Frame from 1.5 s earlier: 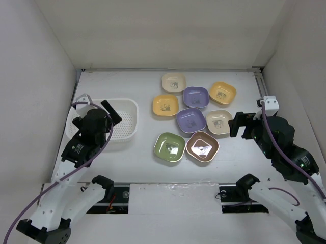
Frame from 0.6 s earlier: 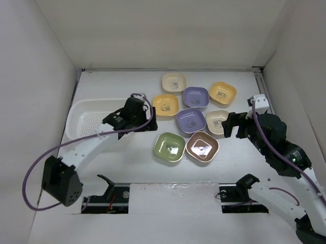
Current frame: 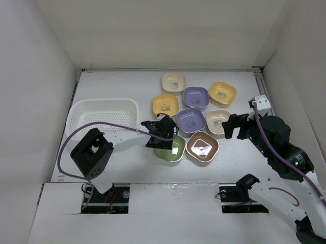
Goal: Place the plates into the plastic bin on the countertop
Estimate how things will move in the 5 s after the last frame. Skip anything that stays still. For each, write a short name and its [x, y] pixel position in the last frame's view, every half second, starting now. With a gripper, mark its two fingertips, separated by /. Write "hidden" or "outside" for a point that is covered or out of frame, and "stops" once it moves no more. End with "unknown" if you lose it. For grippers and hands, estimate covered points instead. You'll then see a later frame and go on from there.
green plate: [170, 147] [151, 121] [133, 96] [111, 99] [115, 117] [112, 125] stops
purple plate: [191, 120] [191, 120] [191, 120] [191, 120] [191, 120] [191, 120] [191, 120] [191, 120] [192, 121] [193, 121] [182, 103]
robot's left gripper: [155, 146]/[168, 147] [159, 147]/[160, 147] [141, 108]/[142, 108] [97, 110]/[98, 109] [109, 127]/[110, 126] [107, 124]/[119, 111] [132, 106]/[149, 101] [170, 127]/[185, 125] [178, 125]/[182, 124] [181, 124]/[182, 124] [181, 106]/[182, 106]
robot's right gripper: [223, 122]/[243, 118] [222, 123]/[242, 118] [219, 122]/[239, 116] [210, 122]/[228, 116] [207, 123]/[225, 116] [206, 123]/[223, 116] [198, 127]/[215, 123] [224, 113]/[244, 114] [223, 117]/[244, 116] stops

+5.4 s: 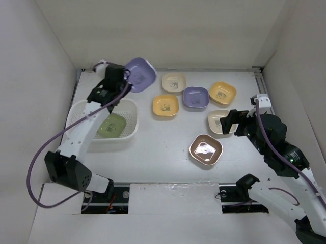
purple plate: [140, 75] [113, 106] [114, 120] [110, 126] [110, 126] [110, 126] [110, 126] [110, 126] [110, 126] [110, 126] hidden
brown plate: [206, 149] [206, 149] [206, 149] [206, 149] [206, 149] [206, 149] [199, 145] [152, 109] [118, 105] [107, 118] [108, 124]
robot's left gripper: [128, 86]/[129, 86] [102, 118]/[103, 117] [104, 131]/[105, 130] [97, 126]/[107, 109] [170, 120]/[188, 118] [182, 138]/[196, 140] [186, 144]/[188, 144] [144, 111]/[145, 111] [101, 116]/[101, 115] [99, 127]/[99, 126] [94, 130]/[103, 113]
robot's right gripper: [221, 118]/[241, 116] [215, 118]/[234, 114] [213, 118]/[232, 114] [212, 119]/[231, 114] [217, 115]/[236, 112] [222, 116]/[242, 113] [222, 116]/[242, 113] [220, 116]/[241, 113] [217, 117]/[236, 113] stops

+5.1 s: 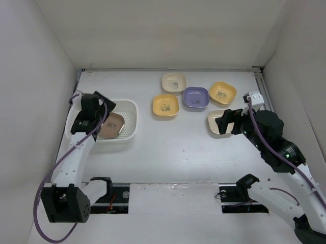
cream plate: [222, 122] [222, 122] [222, 122] [217, 128] [167, 98] [110, 112] [109, 125] stops
yellow plate: [166, 105] [166, 105] [166, 105] [166, 105] [166, 105] [166, 105] [166, 105] [166, 105] [166, 105] [164, 108] [158, 108]
robot's left gripper: [101, 118]/[112, 103] [193, 106]/[212, 103] [204, 122]/[218, 121] [206, 127]/[206, 127] [151, 91]/[152, 90] [100, 122]/[100, 121] [98, 138]/[104, 123] [112, 107]/[124, 94] [173, 103]/[189, 100] [177, 110]/[181, 109] [173, 114]/[174, 114]
robot's right gripper: [216, 118]/[236, 114] [240, 111]/[262, 114] [252, 112]/[274, 117] [254, 114]/[277, 118] [240, 112]/[261, 114] [232, 111]/[254, 111] [231, 112]/[252, 111] [226, 112]/[246, 110] stops

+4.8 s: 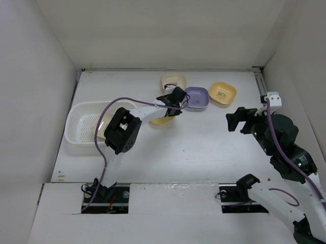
yellow plate: [161, 113] [152, 100] [125, 104] [102, 120] [107, 123] stops
purple plate: [196, 97] [196, 97] [196, 97] [196, 97] [196, 97] [196, 97] [196, 98] [195, 98] [192, 113] [141, 91] [106, 105]
robot's left gripper: [174, 113]/[175, 113] [174, 101]/[174, 101] [142, 91]/[143, 90] [105, 102]/[106, 102] [114, 111]/[115, 110] [118, 107]/[133, 95] [175, 95]/[192, 91] [179, 103]/[186, 102] [180, 115]/[181, 115] [125, 100]/[126, 100] [95, 119]/[96, 119]
robot's right gripper: [227, 114]/[248, 112] [228, 114]/[249, 112] [228, 114]/[249, 112] [227, 114]/[248, 112] [228, 114]/[248, 112] [227, 114]/[247, 112] [230, 116]/[251, 115] [239, 118]/[261, 117] [238, 118]/[260, 117] [228, 118]/[249, 116] [217, 119]/[237, 115]

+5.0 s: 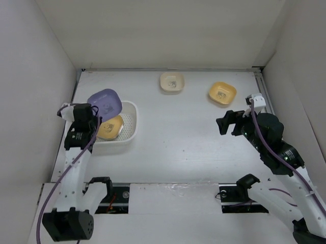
purple plate: [105, 106] [106, 122] [107, 128] stops
yellow plate: [223, 93] [223, 93] [223, 93] [223, 93] [224, 94] [209, 99] [165, 99] [146, 96] [114, 108] [104, 119] [106, 126]
robot's left gripper: [95, 119]/[96, 119] [99, 138]/[99, 137] [92, 135]/[98, 117] [104, 120]/[118, 107] [107, 114]/[123, 105] [114, 97]/[130, 90] [123, 97]/[140, 92] [131, 99]/[133, 98] [100, 115]/[100, 114] [93, 129]/[94, 128] [88, 134]/[99, 118]
robot's right gripper: [217, 119]/[237, 115] [217, 119]/[236, 115] [210, 114]/[229, 111] [227, 98]/[242, 104] [227, 99]/[237, 103] [226, 104]/[226, 104] [180, 98]/[180, 98] [158, 94]/[158, 94] [161, 97]/[179, 94] [172, 102]/[189, 98] [179, 89]/[196, 87]

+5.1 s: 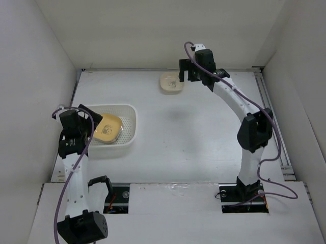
cream plate: [172, 82] [172, 82] [174, 82] [173, 92] [141, 103] [128, 107] [108, 108] [105, 115] [100, 122] [105, 128] [107, 128]
robot's left gripper: [87, 131]/[99, 115] [91, 122]/[105, 110] [93, 121]/[107, 110] [98, 119]/[112, 109] [109, 114]/[124, 106] [117, 109]/[118, 109] [95, 118]/[96, 117] [93, 124]/[94, 123] [85, 128]/[89, 124] [77, 130]/[93, 117] [83, 122]/[100, 110]
robot's right gripper: [180, 77]/[196, 75] [184, 81]/[197, 80] [183, 83]/[193, 82] [185, 90]/[185, 90] [150, 99]/[150, 99] [139, 104]/[150, 98] [156, 109]/[173, 102] [168, 110]/[184, 103] [179, 102]/[196, 95] [179, 102]/[196, 94] [188, 108]/[207, 99]

